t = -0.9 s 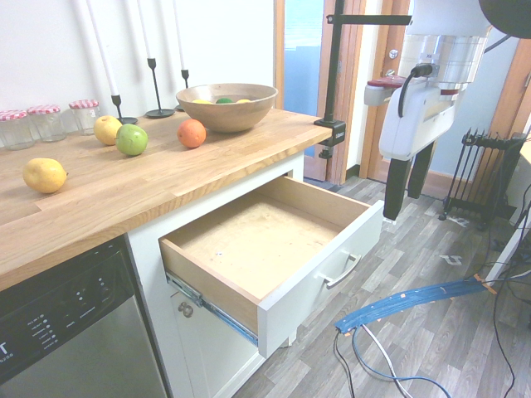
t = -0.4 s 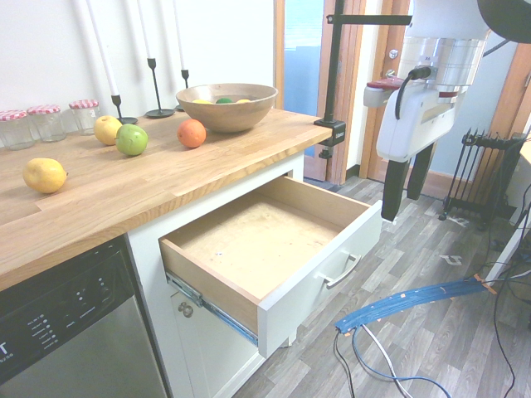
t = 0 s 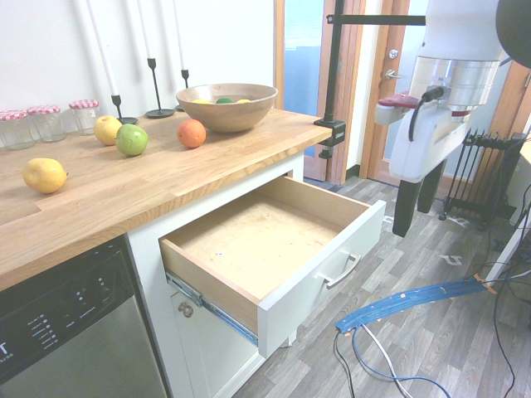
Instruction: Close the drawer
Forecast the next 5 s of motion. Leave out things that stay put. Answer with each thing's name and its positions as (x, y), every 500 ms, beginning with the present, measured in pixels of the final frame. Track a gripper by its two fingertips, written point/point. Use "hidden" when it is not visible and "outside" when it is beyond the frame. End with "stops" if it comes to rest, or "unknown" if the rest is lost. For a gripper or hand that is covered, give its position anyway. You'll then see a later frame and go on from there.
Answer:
white-fronted wooden drawer: (272, 257) (272, 257) (272, 257) (272, 257) (272, 257) (272, 257) (272, 257) (272, 257) (271, 257) (270, 256) (258, 249)
robot gripper: (398, 235)/(423, 212) (419, 242)/(442, 219) (413, 281)/(436, 258) (414, 314)/(436, 290) (386, 310)/(407, 286) (373, 308)/(391, 288) (369, 303)/(381, 291) (365, 297)/(372, 291) (357, 292)/(363, 288) (350, 287)/(354, 285) (331, 277)/(336, 275)

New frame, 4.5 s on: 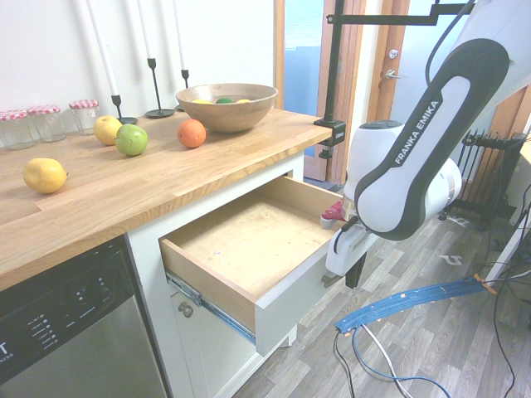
white-fronted wooden drawer: (270, 256) (258, 249) (246, 241) (235, 235) (227, 230) (219, 225) (214, 222) stops
robot gripper: (350, 287)/(354, 285) (331, 277)/(336, 275) (313, 267)/(317, 265) (295, 258)/(299, 256) (283, 252)/(287, 250) (270, 246)/(275, 245) (263, 243)/(267, 241) (263, 243)/(267, 241) (263, 243)/(267, 241) (261, 244)/(268, 240) (269, 251)/(285, 241)

